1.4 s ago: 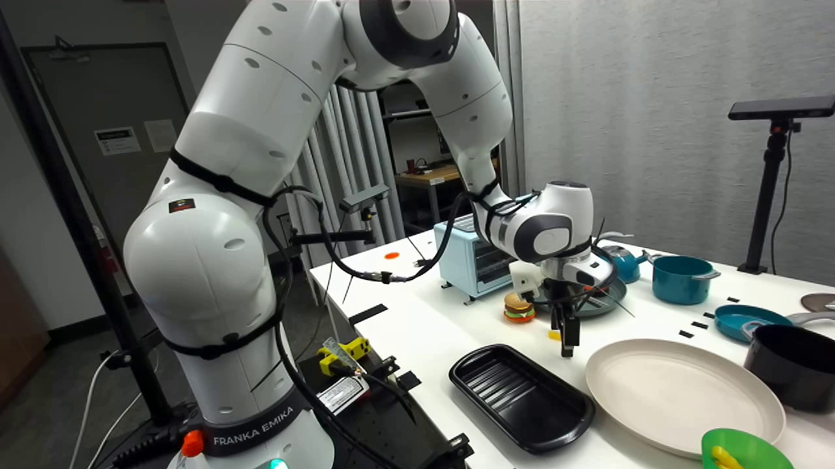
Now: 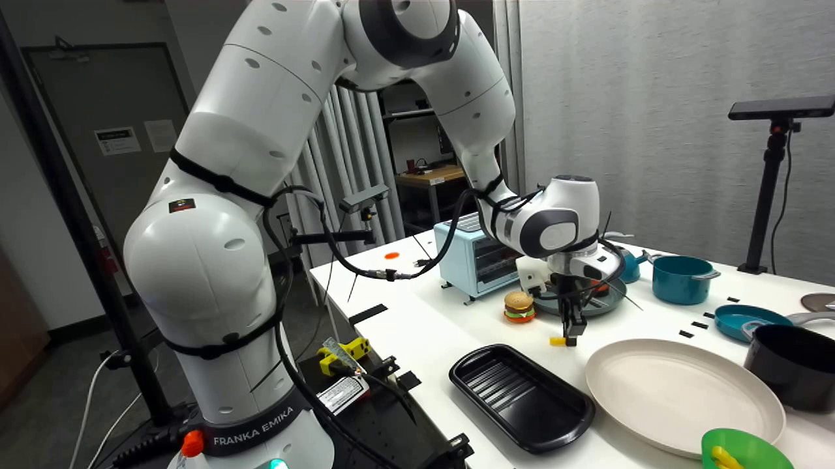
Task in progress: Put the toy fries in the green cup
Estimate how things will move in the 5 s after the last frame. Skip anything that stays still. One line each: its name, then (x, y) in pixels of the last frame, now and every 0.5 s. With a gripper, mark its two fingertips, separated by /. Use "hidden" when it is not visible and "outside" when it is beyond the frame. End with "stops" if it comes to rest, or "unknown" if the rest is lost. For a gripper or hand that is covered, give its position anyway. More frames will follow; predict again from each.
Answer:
yellow toy fry: (562, 341) (562, 341) (562, 341) (562, 341) (562, 341) (563, 340) (565, 338) (574, 333) (598, 330) (629, 340) (661, 354)
gripper: (571, 343)/(569, 337) (574, 331)/(572, 325) (566, 339)/(557, 322) (565, 345)/(550, 322) (562, 353)/(551, 335) (562, 343)/(558, 338) (562, 342)/(559, 338) (570, 335)/(568, 331) (593, 334)/(590, 329) (624, 346)/(621, 341) (657, 358)/(654, 352)

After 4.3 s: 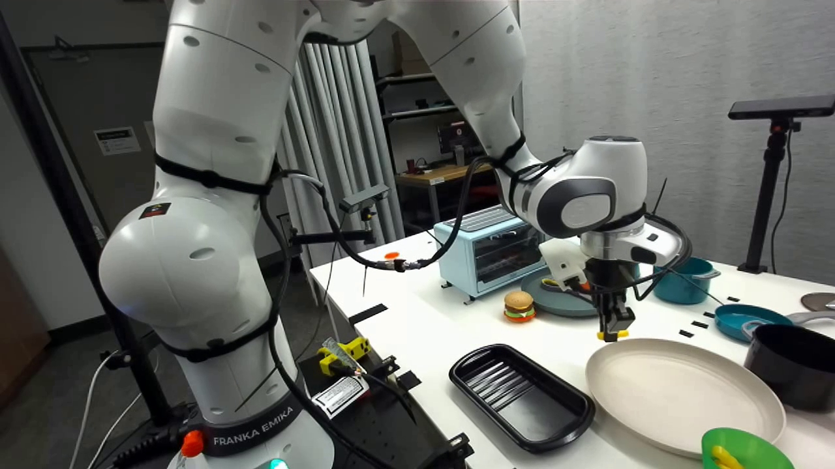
yellow toy fry: (613, 335) (646, 346) (679, 363) (708, 384) (730, 404) (746, 422) (744, 451) hidden hidden hidden hidden
gripper: (610, 340)/(607, 335) (642, 352)/(638, 346) (674, 368)/(671, 361) (703, 392)/(699, 384) (727, 415)/(724, 406) (743, 435)/(740, 424) (741, 440)/(736, 424) (739, 461)/(724, 408) (742, 460)/(723, 395) (750, 439)/(729, 376) (749, 440)/(727, 376)

